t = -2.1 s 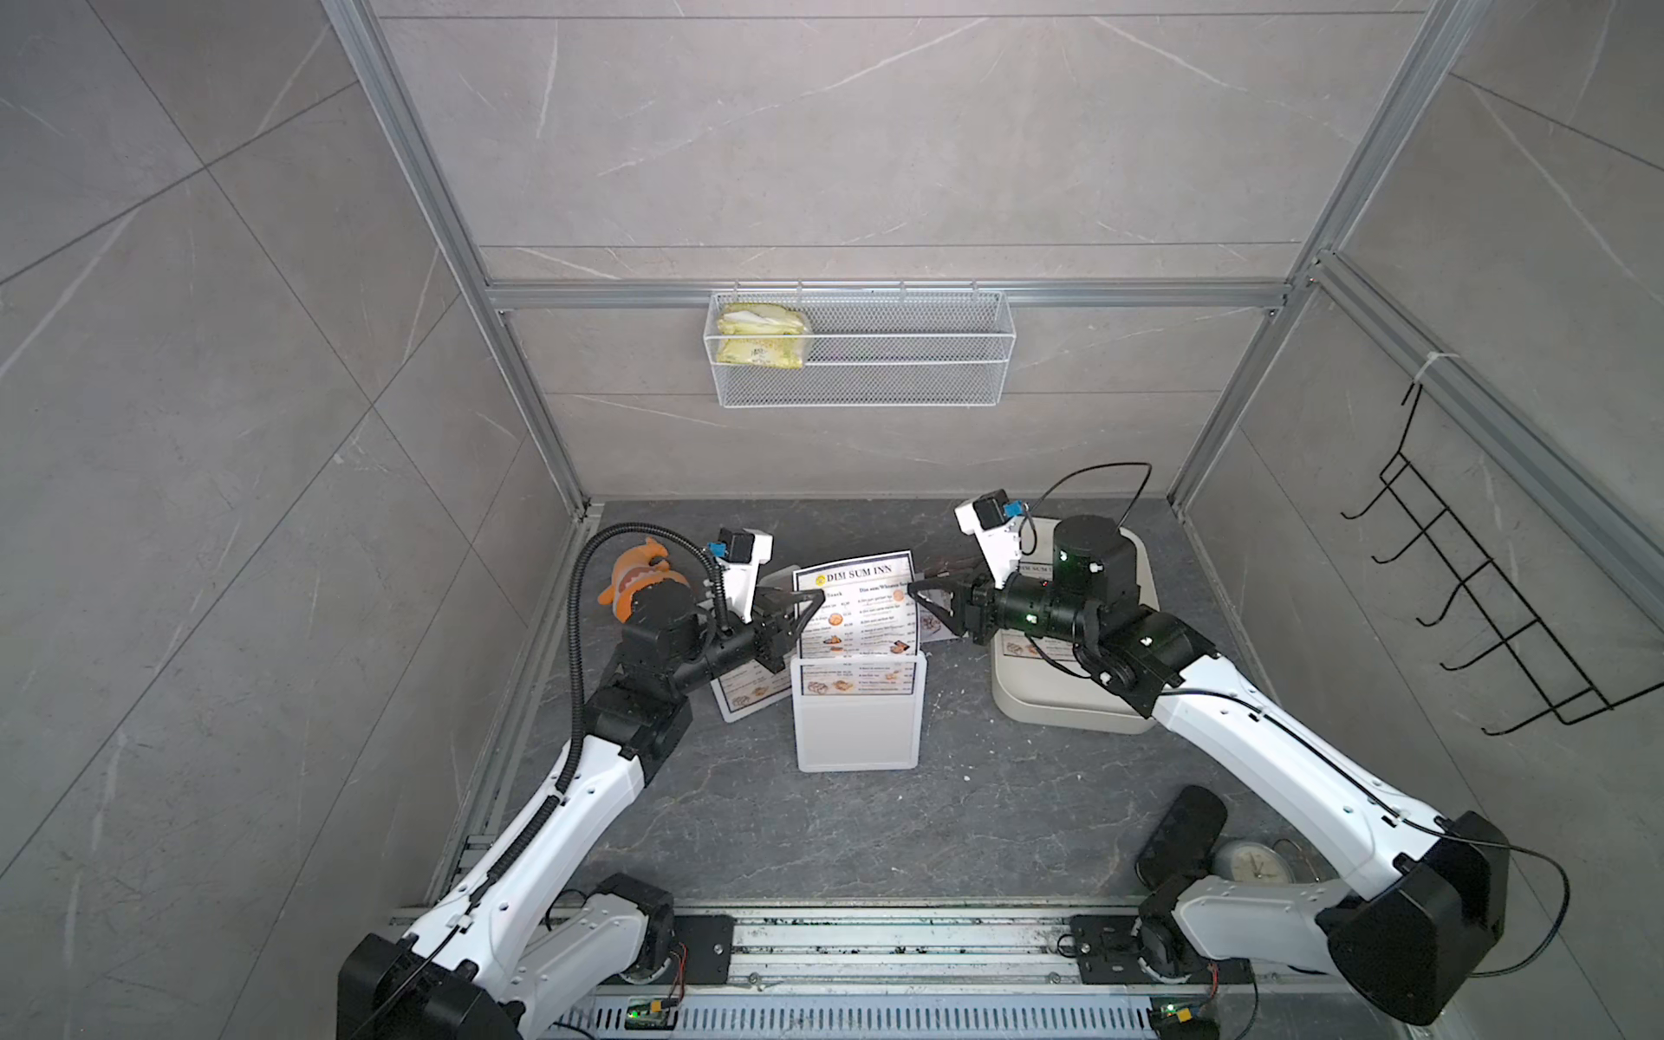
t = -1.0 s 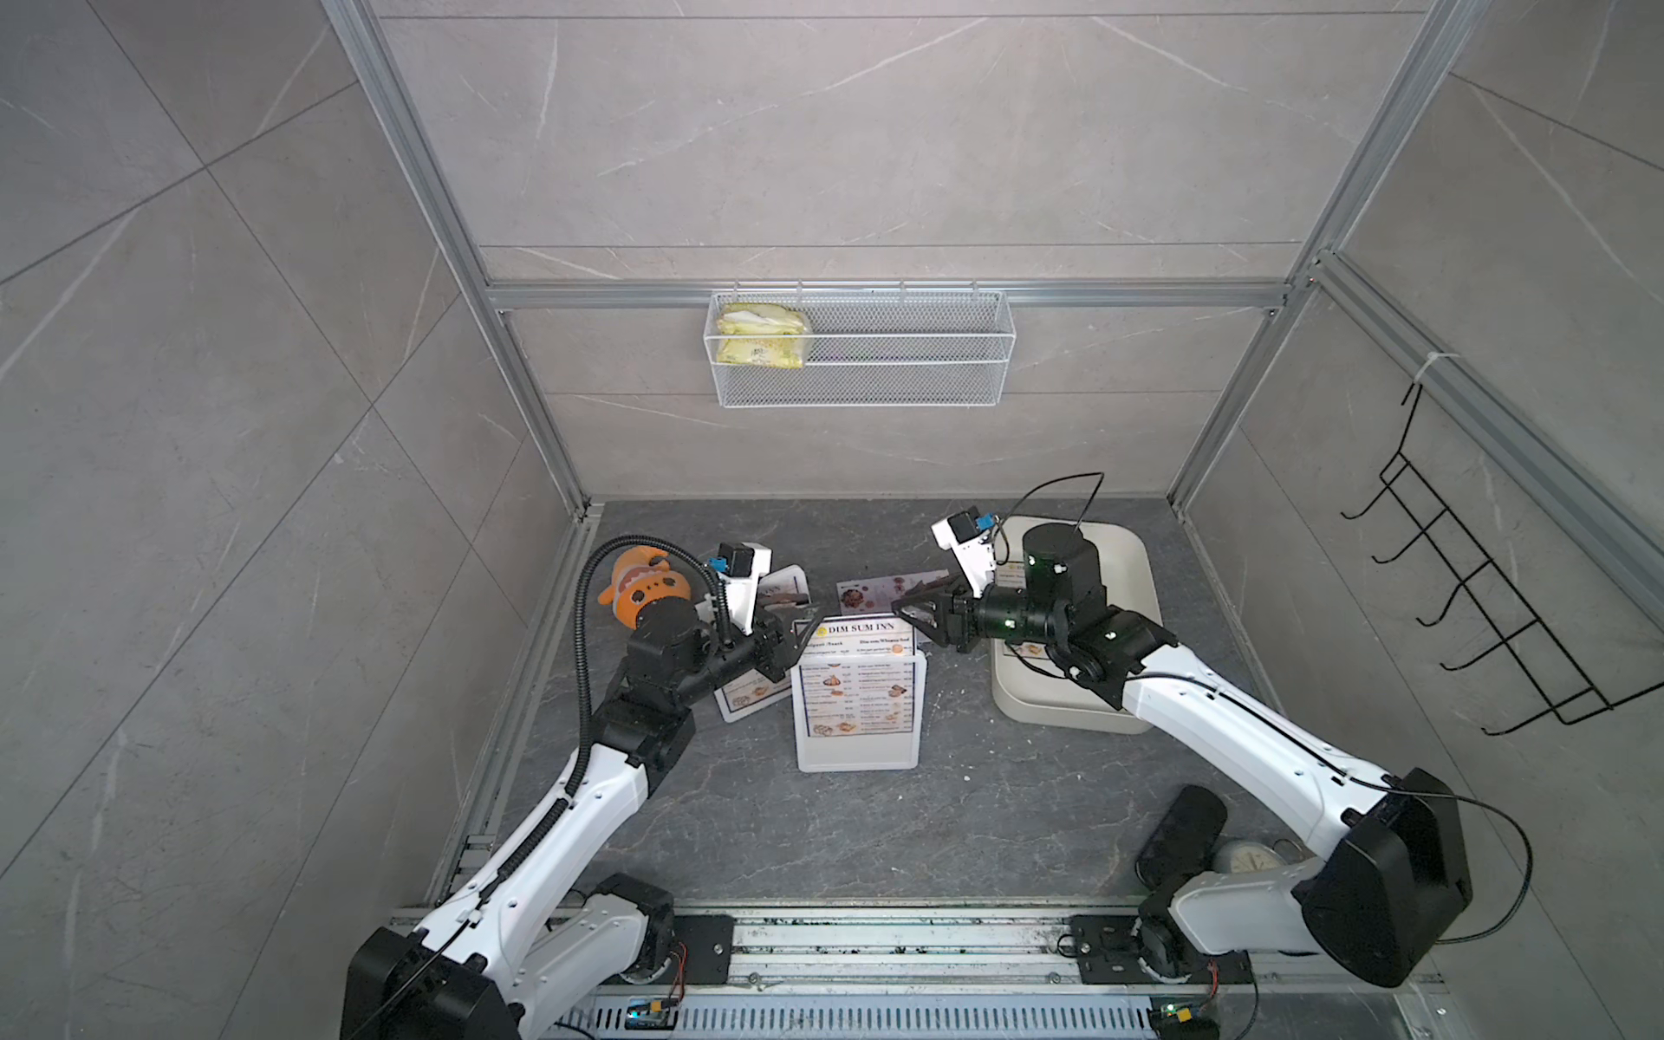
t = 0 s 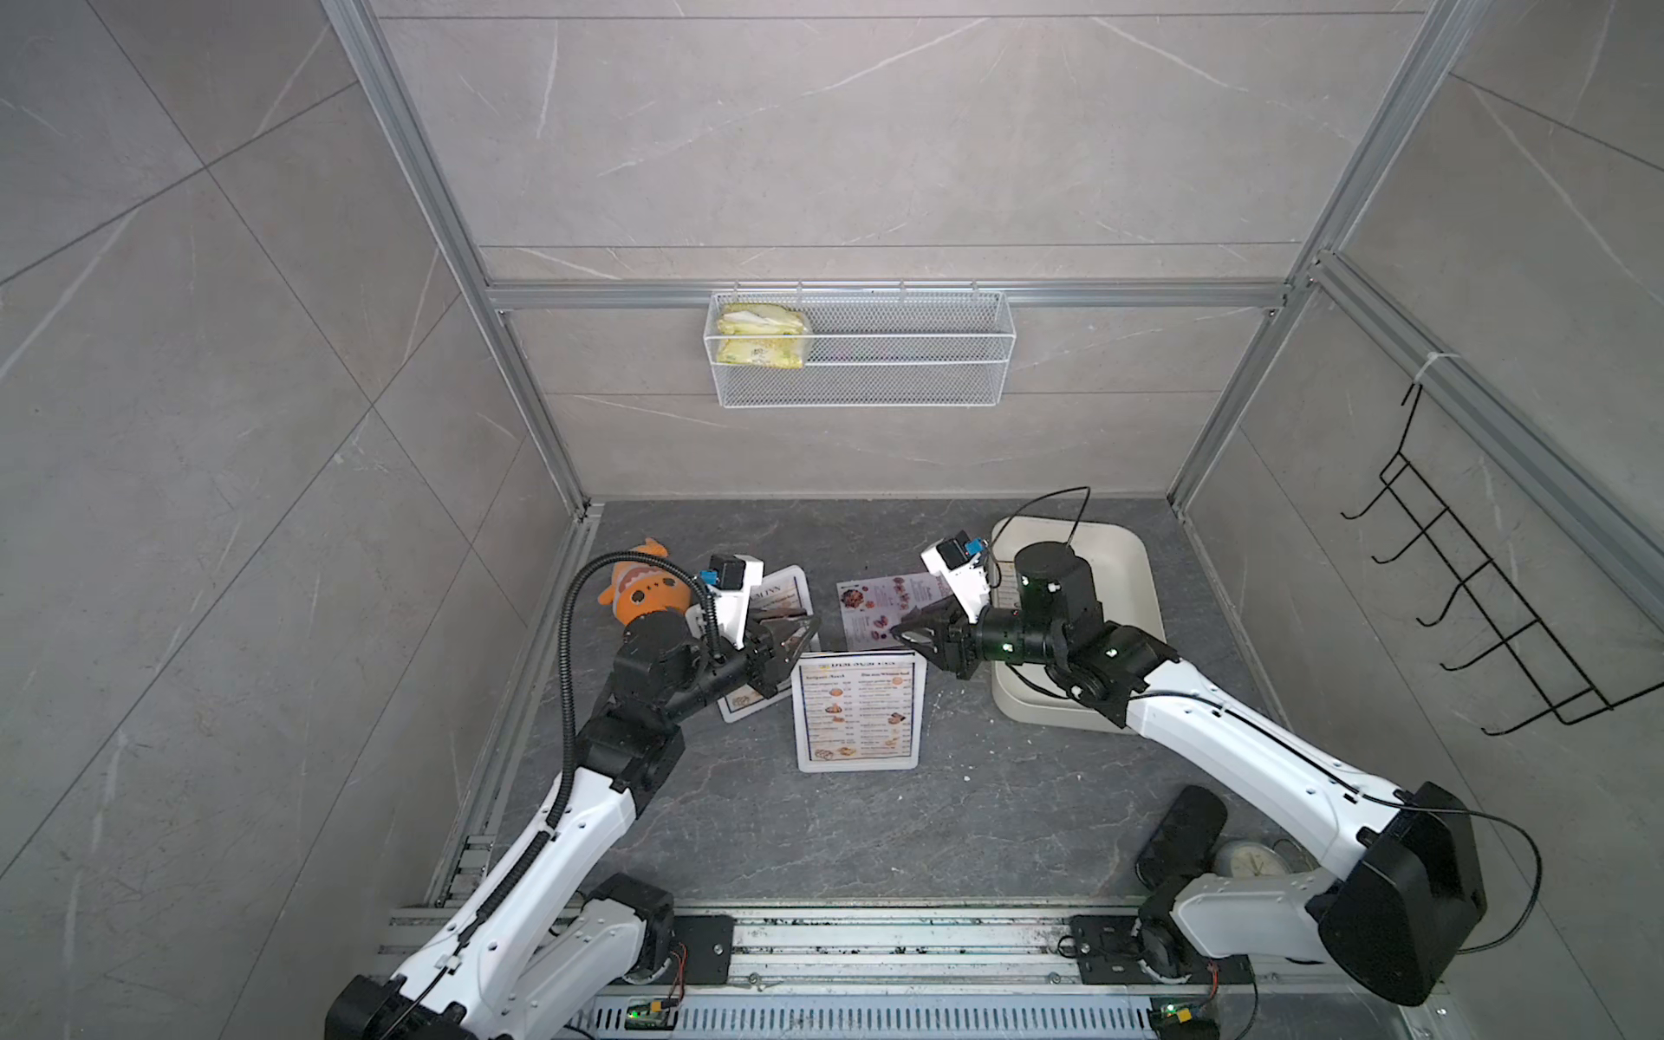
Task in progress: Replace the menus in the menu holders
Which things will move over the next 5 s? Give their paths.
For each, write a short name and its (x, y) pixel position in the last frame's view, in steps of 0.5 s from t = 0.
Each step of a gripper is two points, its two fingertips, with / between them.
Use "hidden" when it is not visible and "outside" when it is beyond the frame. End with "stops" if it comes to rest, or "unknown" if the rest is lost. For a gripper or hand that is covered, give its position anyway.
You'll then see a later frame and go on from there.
dim sum menu sheet: (858, 707) (858, 709) (858, 710) (858, 710) (855, 712) (855, 712) (850, 724) (838, 744) (809, 775) stops
white menu holder: (858, 712) (858, 712) (858, 712) (858, 712) (855, 712) (855, 712) (850, 724) (838, 743) (809, 773) stops
robot's left gripper: (805, 613)/(818, 620) (742, 601)/(768, 605) (752, 623)/(786, 629) (772, 624)/(805, 638) (780, 620)/(812, 640) (780, 620)/(812, 641) (778, 619)/(810, 640) (766, 601)/(803, 619) (746, 582)/(786, 598) stops
robot's right gripper: (892, 631)/(901, 622) (875, 643)/(880, 638) (874, 648)/(884, 637) (903, 665)/(916, 636) (898, 669)/(908, 641) (903, 665)/(912, 640) (895, 679)/(897, 669) (880, 695)/(880, 690) (847, 722)/(847, 717) (840, 726)/(840, 720) (842, 735)/(842, 718)

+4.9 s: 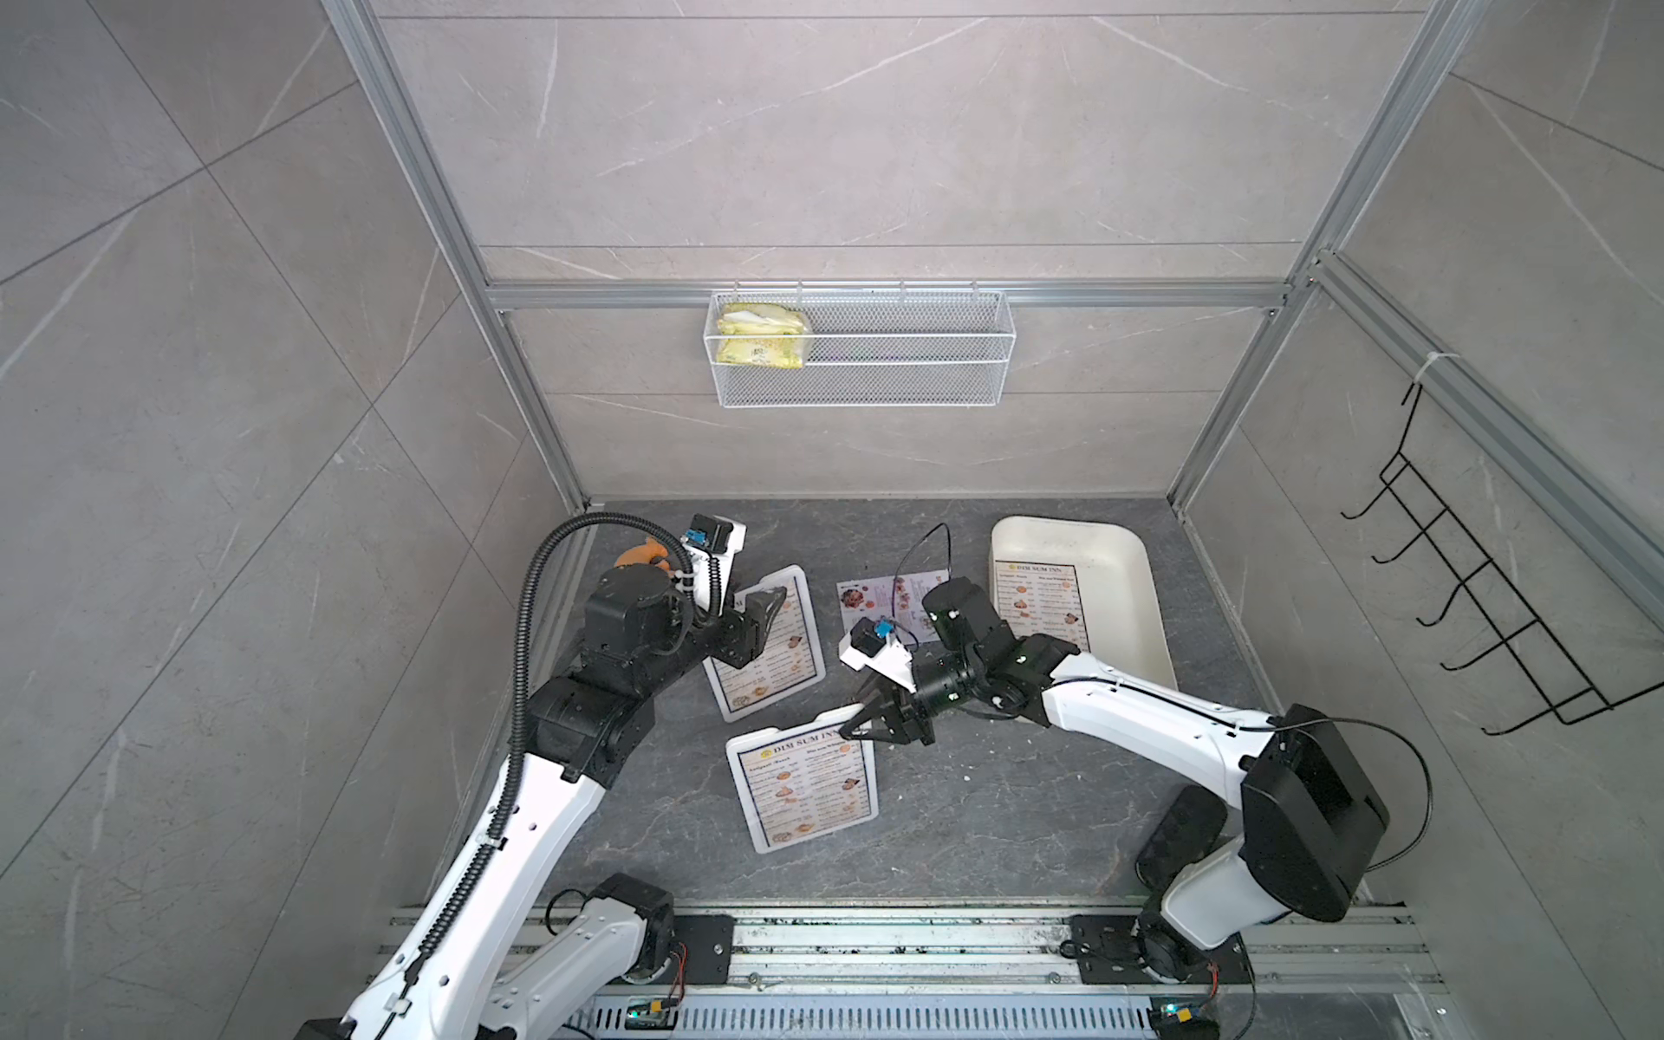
white menu holder: (759, 645) (759, 645) (759, 645) (759, 645) (759, 645) (759, 645) (764, 645) (772, 632) (848, 627) (886, 654) (907, 671)
dim sum menu sheet: (759, 645) (759, 645) (759, 645) (759, 645) (759, 645) (759, 645) (764, 645) (772, 632) (848, 627) (886, 654) (907, 671)
robot's left gripper: (743, 576)/(784, 593) (738, 571)/(780, 587) (735, 563)/(777, 581) (742, 550)/(778, 575) (752, 570)/(775, 589) (769, 583)/(777, 590) (777, 585)/(780, 589) (782, 576)/(785, 579) (857, 565)/(860, 570) (908, 603)/(910, 607) (931, 620)/(932, 625)
robot's right gripper: (841, 734)/(841, 718) (842, 739)/(842, 725) (846, 754)/(848, 734) (851, 716)/(859, 677) (898, 655)/(914, 622) (904, 656)/(921, 624) (906, 658)/(923, 626) (910, 661)/(928, 630) (933, 648)/(957, 618) (986, 635)/(1019, 609) (1018, 640)/(1058, 617)

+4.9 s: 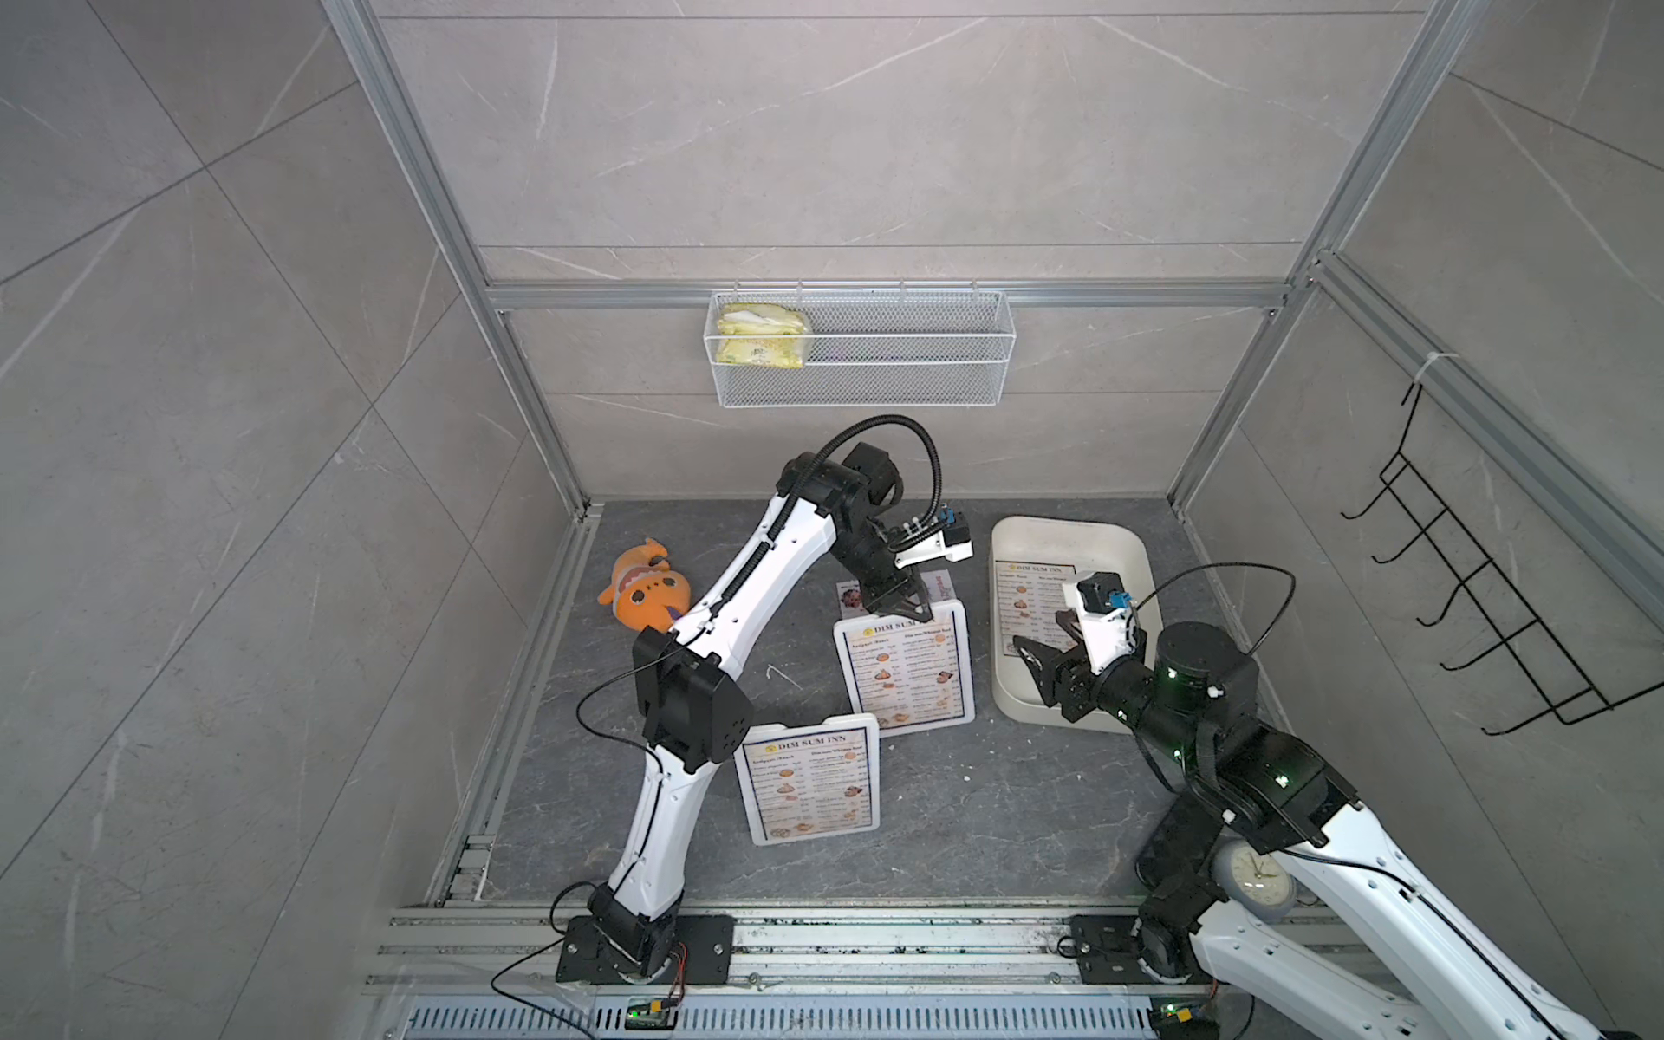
white menu holder: (905, 668) (919, 687) (926, 692) (936, 692) stops
dim sum menu sheet: (905, 668) (919, 687) (926, 692) (936, 692) stops
robot's left gripper: (929, 615)/(930, 620) (944, 633)/(945, 637) (954, 638)/(955, 643) (955, 633)/(960, 652) (910, 589)/(924, 619) (847, 582)/(867, 611) (865, 595)/(881, 621) (877, 613)/(892, 637) stops
robot's right gripper: (1015, 639)/(1055, 616) (1023, 639)/(1064, 616) (1022, 640)/(1064, 617) (1017, 640)/(1061, 614) (971, 645)/(994, 598) (915, 611)/(917, 578) (937, 636)/(936, 612) (940, 642)/(939, 621) (939, 650)/(938, 635) stops

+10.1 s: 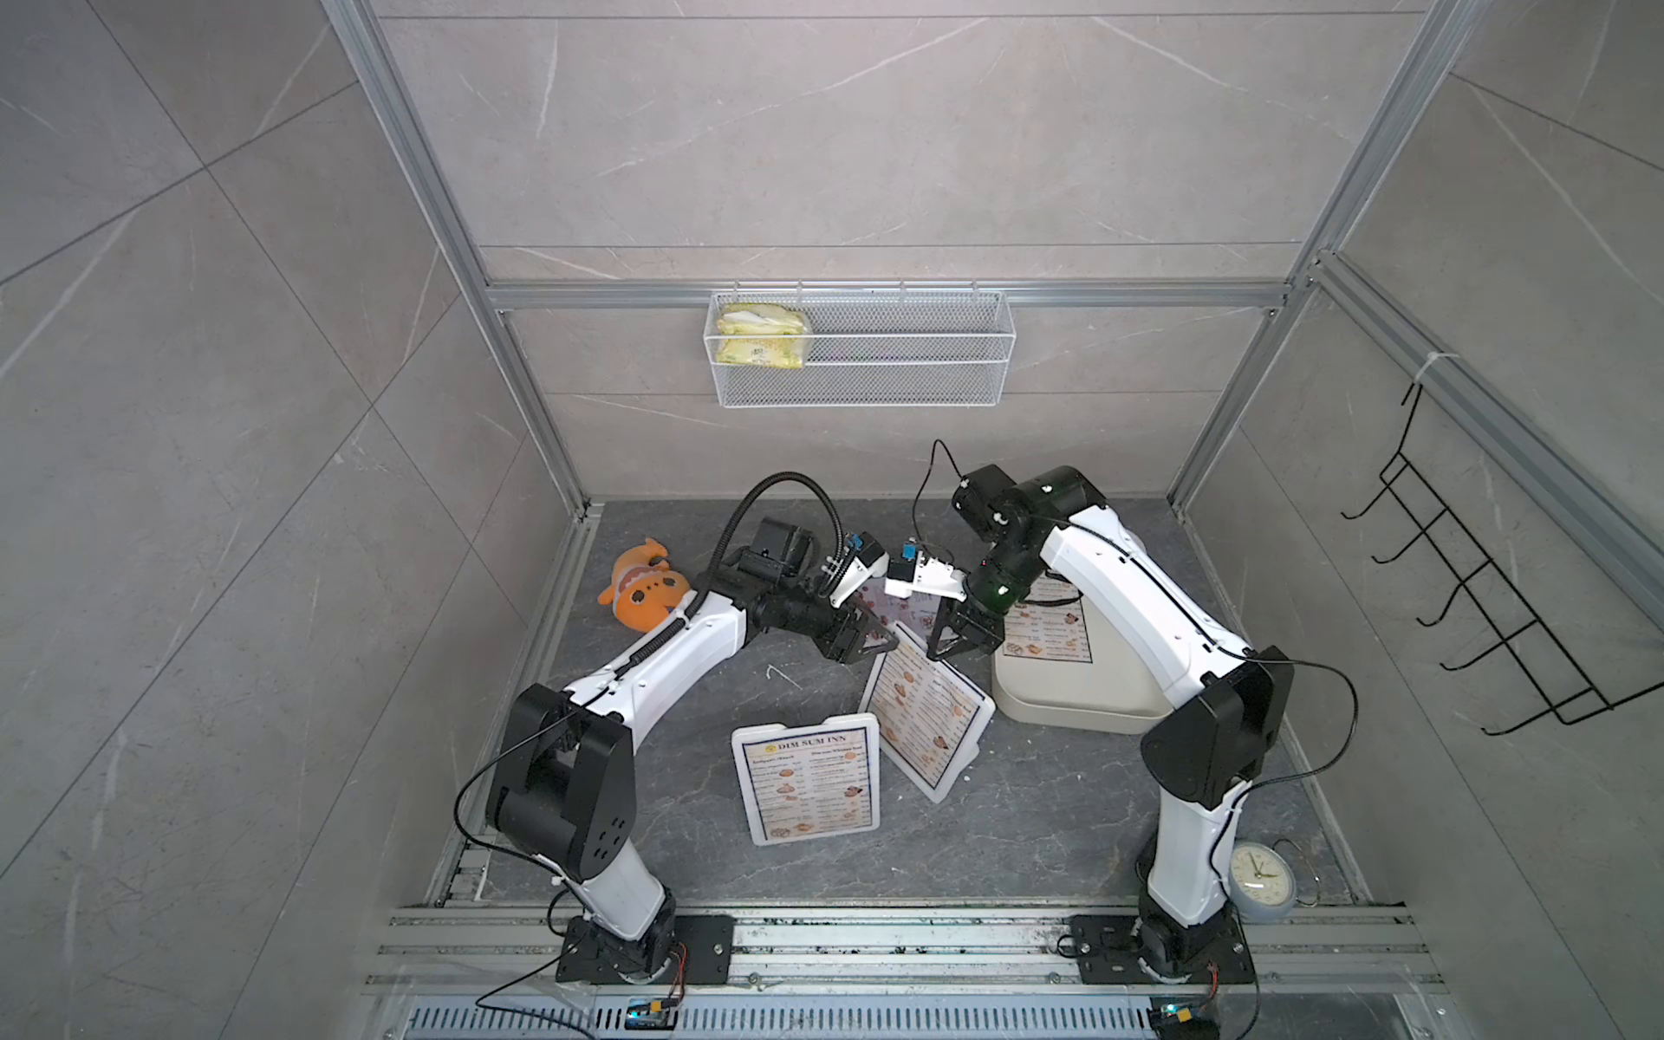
dim sum menu sheet: (923, 710) (926, 699) (945, 655) (967, 576) (980, 534) (938, 541) (890, 564) (889, 607) stops
robot's left gripper: (876, 623)/(895, 645) (871, 612)/(892, 636) (858, 584)/(883, 613) (835, 560)/(868, 587) (799, 570)/(839, 587) (791, 574)/(832, 589) (788, 573)/(829, 588) (784, 572)/(826, 586) (797, 535)/(839, 547) (902, 490)/(942, 502) (922, 523)/(959, 530)
robot's right gripper: (932, 658)/(932, 657) (937, 646)/(937, 646) (955, 603)/(955, 602) (1005, 514)/(1005, 513) (990, 493)/(991, 492) (904, 508)/(904, 508) (926, 531)/(927, 531) (937, 568)/(937, 568) (936, 570)/(955, 567) (1036, 533)/(1070, 537) (1060, 589)/(1099, 603)

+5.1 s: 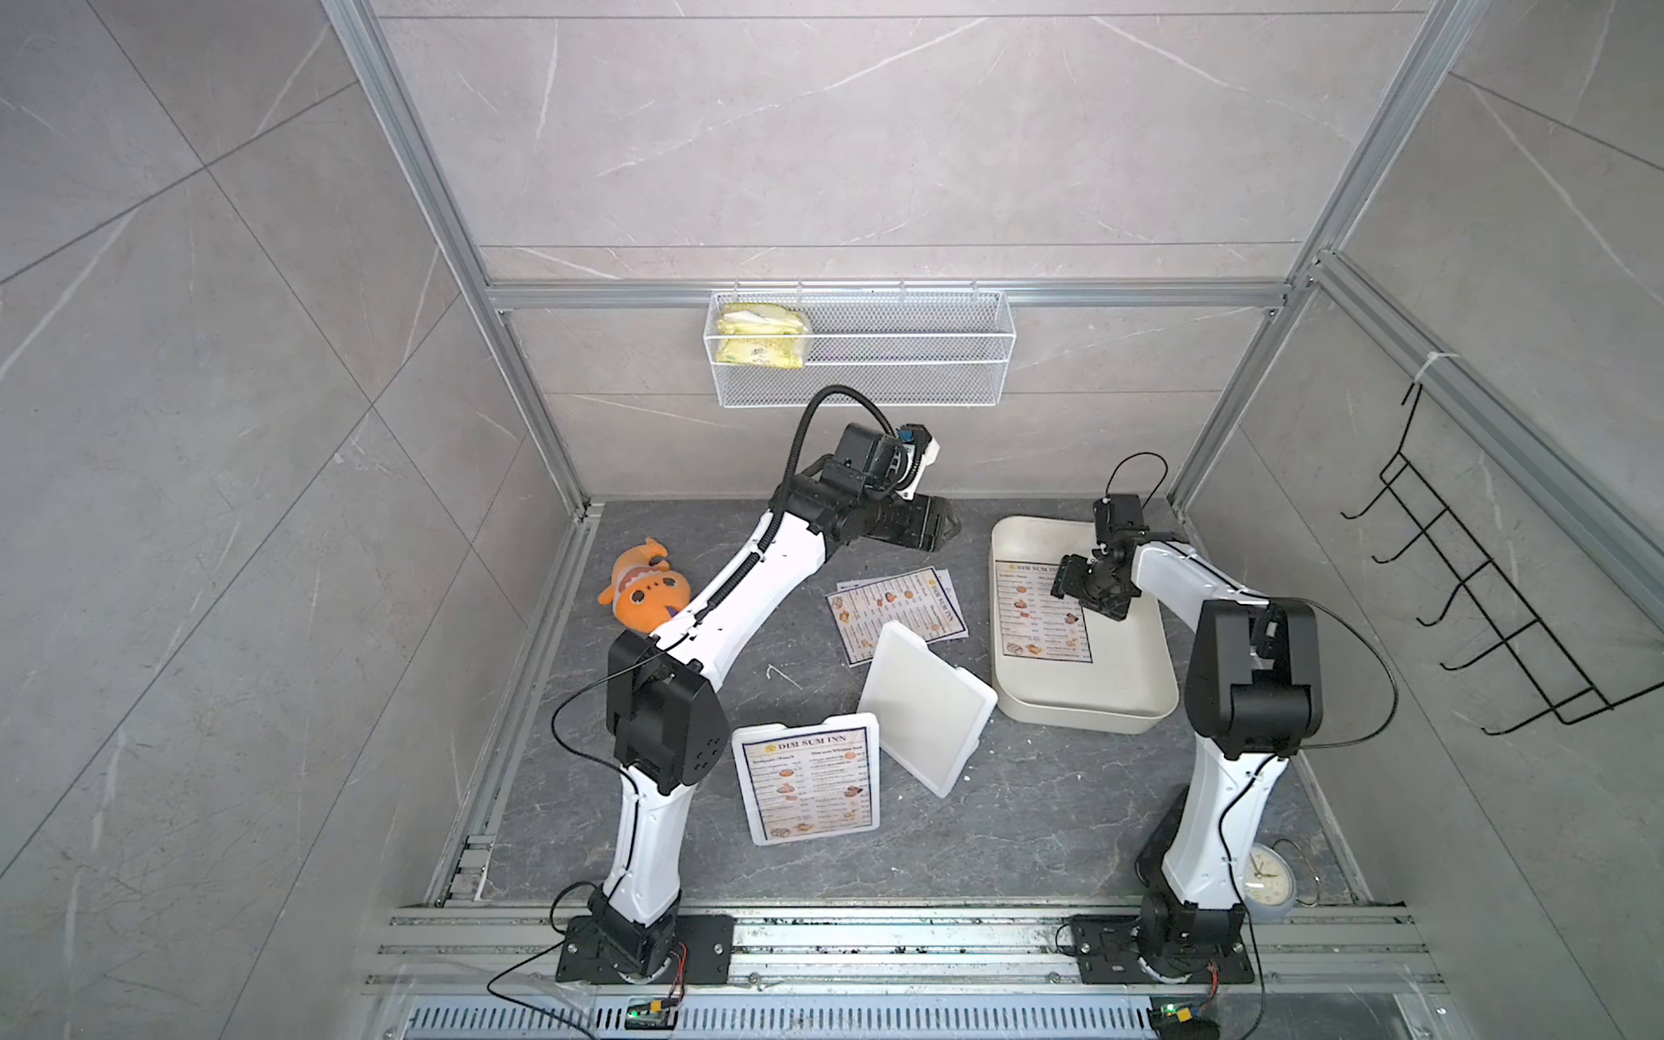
cream plastic tray: (1082, 624) (1082, 624) (1082, 624) (1082, 624) (1082, 624) (1082, 624) (1082, 624) (1079, 624) (1056, 621) (1040, 619) (1040, 619)
dim sum menu sheet: (1043, 611) (1043, 611) (1043, 611) (1043, 611) (1043, 611) (1043, 611) (1043, 611) (1037, 608) (1014, 606) (998, 606) (998, 606)
robot's left gripper: (922, 522)/(959, 529) (923, 523)/(960, 530) (921, 530)/(958, 538) (918, 529)/(955, 538) (915, 539)/(952, 549) (912, 542)/(949, 553) (909, 545)/(946, 557) (907, 544)/(944, 557) (907, 540)/(944, 553) (887, 523)/(919, 524) (913, 569)/(940, 565)
robot's right gripper: (1058, 591)/(1096, 605) (1047, 598)/(1085, 614) (1032, 591)/(1066, 611) (1047, 606)/(1091, 620) (1032, 606)/(1076, 621) (1035, 614)/(1084, 623) (1031, 618)/(1083, 622) (1026, 611)/(1077, 621) (1008, 601)/(1053, 616) (994, 602)/(1038, 615) (990, 603)/(1036, 615)

